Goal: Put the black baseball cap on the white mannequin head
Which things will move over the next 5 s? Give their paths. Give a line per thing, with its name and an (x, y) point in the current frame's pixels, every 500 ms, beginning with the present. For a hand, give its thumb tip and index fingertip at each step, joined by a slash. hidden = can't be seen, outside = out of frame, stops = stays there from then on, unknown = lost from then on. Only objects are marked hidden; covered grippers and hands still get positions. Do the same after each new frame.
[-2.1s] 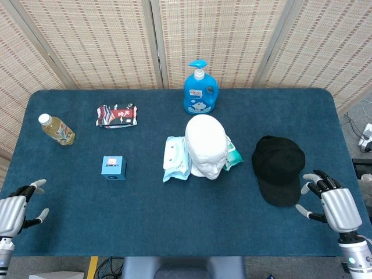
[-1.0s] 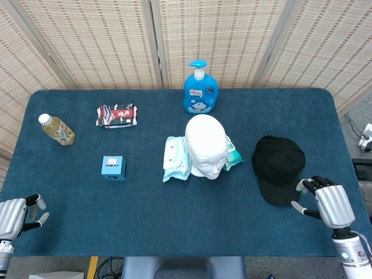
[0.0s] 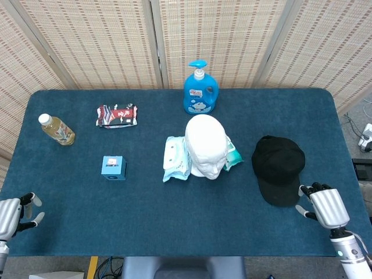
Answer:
black baseball cap: (278, 170) (278, 170) (278, 170) (278, 170) (278, 170) (278, 170) (278, 168) (278, 161) (280, 156) (281, 154) (282, 151)
right robot hand: (296, 206)/(300, 195) (295, 208)/(298, 198) (292, 207)/(296, 196) (288, 208)/(291, 198) (285, 208)/(288, 197) (283, 207)/(286, 196) (282, 204)/(285, 193) (283, 196)/(287, 185) (286, 188)/(292, 178) (289, 186)/(295, 177) (292, 181)/(296, 177)

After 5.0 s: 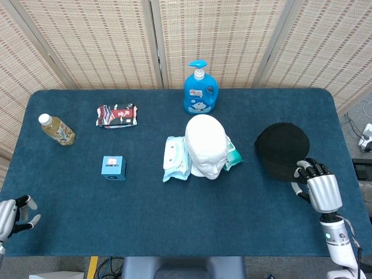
black baseball cap: (282, 151) (285, 149) (288, 146) (290, 144) (283, 121) (255, 108) (230, 110) (213, 123) (209, 138) (209, 143) (208, 144)
left robot hand: (40, 215)/(36, 209) (39, 216)/(36, 210) (38, 215)/(35, 209) (36, 214)/(33, 209) (35, 214)/(31, 209) (33, 214)/(29, 208) (31, 214)/(27, 207) stops
right robot hand: (292, 181)/(296, 177) (296, 176)/(300, 172) (302, 166)/(306, 163) (302, 155)/(306, 150) (289, 140)/(294, 134) (255, 131)/(254, 127) (224, 135)/(218, 133) (209, 149)/(202, 148) (209, 163)/(203, 162) (211, 170)/(205, 169) (212, 174)/(206, 176)

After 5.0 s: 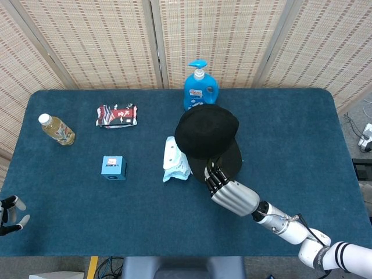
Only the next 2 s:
black baseball cap: (208, 144) (212, 152) stops
right robot hand: (212, 174)/(206, 176) (216, 183)/(210, 184) (220, 186)/(213, 186) (231, 193)/(219, 176) (280, 201)/(280, 165)

